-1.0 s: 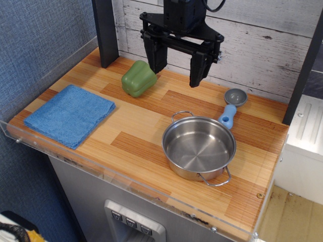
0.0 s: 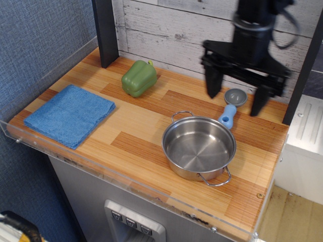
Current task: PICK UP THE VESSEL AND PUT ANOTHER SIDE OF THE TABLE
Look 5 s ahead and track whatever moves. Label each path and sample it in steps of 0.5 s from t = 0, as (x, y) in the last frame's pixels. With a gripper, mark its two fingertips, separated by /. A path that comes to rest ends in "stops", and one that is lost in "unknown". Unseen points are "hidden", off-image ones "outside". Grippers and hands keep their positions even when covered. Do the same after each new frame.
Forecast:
steel pot with two handles: (199, 148) (199, 148) (199, 148) (199, 148) (199, 147) (199, 138) (191, 115) (181, 88) (180, 85) (176, 95) (176, 98)
black robot gripper: (212, 97)/(254, 115) (221, 122)/(263, 141) (209, 138)/(250, 155) (211, 150)/(245, 166) (220, 161)/(236, 169) (221, 159)/(230, 164) (221, 138)/(230, 142) (208, 105)/(218, 109) (205, 100)/(215, 103) (200, 109)/(208, 112) (199, 111)/(207, 114)

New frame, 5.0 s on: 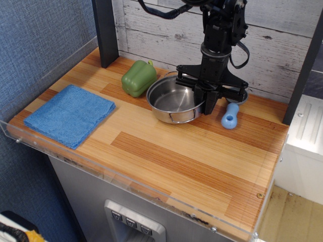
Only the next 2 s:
black robot gripper: (199, 111)/(207, 114) (201, 109)/(208, 112) (198, 108)/(216, 114) (191, 98)/(225, 108) (188, 57)/(228, 68)

